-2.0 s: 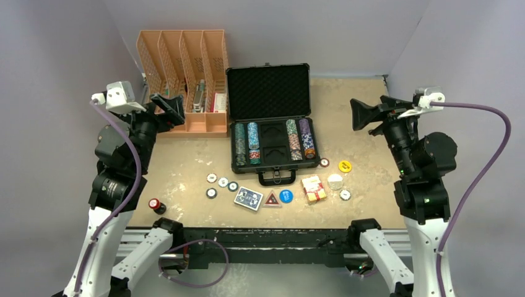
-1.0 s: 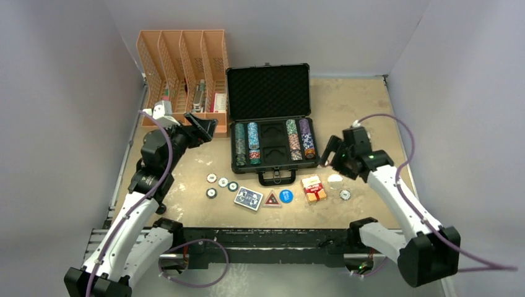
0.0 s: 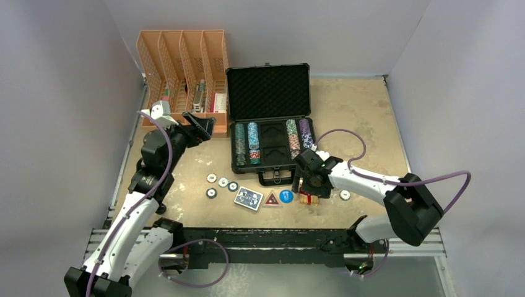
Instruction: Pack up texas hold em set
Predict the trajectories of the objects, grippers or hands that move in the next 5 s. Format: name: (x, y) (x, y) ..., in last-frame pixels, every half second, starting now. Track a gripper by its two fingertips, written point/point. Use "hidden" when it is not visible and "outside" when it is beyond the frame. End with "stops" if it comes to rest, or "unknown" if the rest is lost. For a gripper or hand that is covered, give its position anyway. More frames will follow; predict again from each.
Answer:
red and gold card box: (309, 191) (312, 185) (287, 148) (257, 143) (251, 144) (253, 131) (258, 121) (272, 125) (271, 128) stops
robot's left gripper: (196, 124)/(213, 118) (199, 126)/(216, 120) (221, 130)/(235, 124) (239, 140)/(249, 132) (248, 149)/(252, 147) (242, 145)/(245, 143) (253, 118)/(256, 117) (268, 124)/(271, 122) (261, 125)/(271, 118) (254, 124)/(260, 121) (261, 127)/(264, 126)
robot's right gripper: (297, 191)/(317, 195) (305, 184)/(321, 188) (280, 152)/(294, 148) (253, 153)/(261, 139) (251, 160)/(256, 146) (251, 157)/(260, 137) (284, 129)/(298, 127) (287, 138)/(299, 140) stops

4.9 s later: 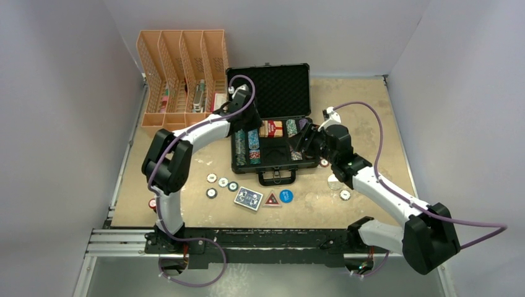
blue card deck: (249, 199) (249, 199) (249, 199) (249, 199) (249, 199) (249, 199) (249, 199) (248, 193) (248, 161) (247, 161) (246, 154)
robot's left gripper: (259, 126)/(263, 124) (259, 128)/(265, 126) (244, 116)/(252, 113) (222, 131)/(230, 129) (206, 126)/(216, 123) (198, 119)/(211, 114) (190, 120)/(206, 112) (190, 122)/(206, 113) (218, 141)/(231, 135) (245, 156)/(250, 153) (247, 156)/(249, 155)
robot's right gripper: (288, 139)/(300, 142) (290, 141)/(303, 143) (281, 126)/(293, 127) (267, 128)/(273, 128) (256, 138)/(272, 129) (244, 191)/(257, 172) (248, 208)/(259, 189) (246, 206)/(253, 191) (246, 173)/(254, 158) (247, 170)/(253, 154) (246, 171)/(256, 149)

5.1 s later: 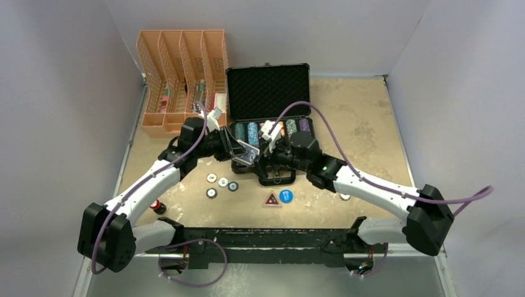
blue card deck: (245, 153) (262, 149) (273, 150) (276, 152) stops
robot's left gripper: (245, 153)/(248, 151) (264, 147)/(267, 145) (277, 148)/(280, 147) (268, 143)/(285, 137) (262, 147)/(272, 145) (264, 148)/(272, 147) (269, 148)/(275, 147) (229, 114)/(240, 112) (199, 117)/(215, 112) stops
robot's right gripper: (248, 165)/(261, 145) (283, 134)/(298, 136) (297, 137)/(310, 143) (297, 137)/(311, 143) (298, 137)/(311, 143) (298, 137)/(311, 143) (301, 140)/(314, 145) (279, 168)/(296, 167) (261, 200)/(281, 192) (259, 208)/(277, 200) (259, 206)/(276, 199)

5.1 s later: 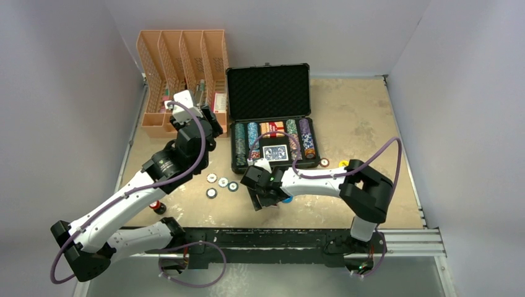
triangular all-in marker: (270, 201) hidden hidden hidden (273, 129) stops
robot's left gripper: (196, 119)/(213, 114) (187, 122)/(203, 115) (175, 124)/(191, 116) (181, 125)/(198, 118) (182, 126)/(199, 120) (188, 128)/(209, 122) (195, 132)/(217, 128) (195, 138)/(216, 134) (193, 138)/(214, 133) (194, 138)/(215, 134) (197, 139)/(219, 135)
robot's right gripper: (260, 205)/(276, 199) (255, 193)/(269, 187) (271, 133)/(286, 133) (264, 127)/(279, 124) (264, 129)/(281, 125) (290, 117)/(310, 120) (335, 151)/(353, 165) (327, 172)/(343, 185) (329, 173)/(341, 183) (331, 170)/(340, 177) (324, 170)/(340, 179)

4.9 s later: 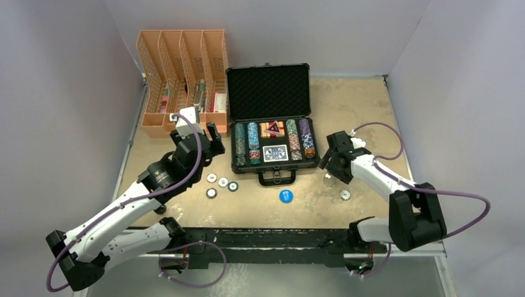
clear round dealer button: (331, 179) (330, 179) hidden hidden (276, 153) hidden hidden hidden hidden hidden (276, 153)
blue round blind button: (285, 196) (285, 196) (285, 196) (285, 196) (285, 196) (285, 196) (284, 196) (283, 196) (281, 192) (275, 165) (277, 150)
robot's left gripper: (197, 139)/(219, 135) (199, 132)/(221, 127) (191, 120)/(214, 114) (180, 121)/(202, 114) (177, 122)/(200, 114) stops
robot's right gripper: (324, 168)/(340, 178) (325, 176)/(337, 183) (316, 145)/(329, 151) (272, 148)/(286, 148) (268, 149)/(284, 148) (276, 157)/(295, 157) (276, 191)/(295, 189) (276, 194)/(290, 193) (277, 191)/(288, 190) (272, 154)/(283, 155) (273, 147)/(284, 147)

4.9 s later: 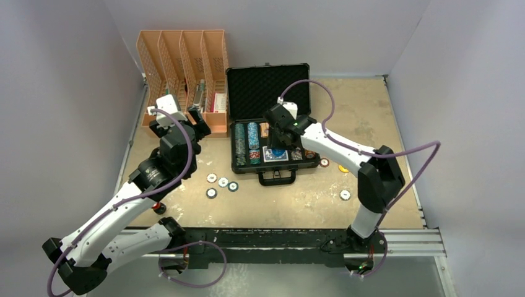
yellow round blind button: (345, 167) (345, 167) (345, 167) (345, 167) (344, 166) (343, 165) (341, 165) (335, 153) hidden hidden (273, 126)
robot's right gripper: (273, 145)/(285, 146) (272, 146)/(285, 146) (288, 134)/(306, 138) (345, 150)/(359, 162) (340, 158)/(352, 168) (340, 157)/(351, 167) (337, 160)/(347, 168) (330, 147)/(340, 153) (287, 114)/(298, 118) (271, 121)/(282, 123) (267, 125)/(282, 127)

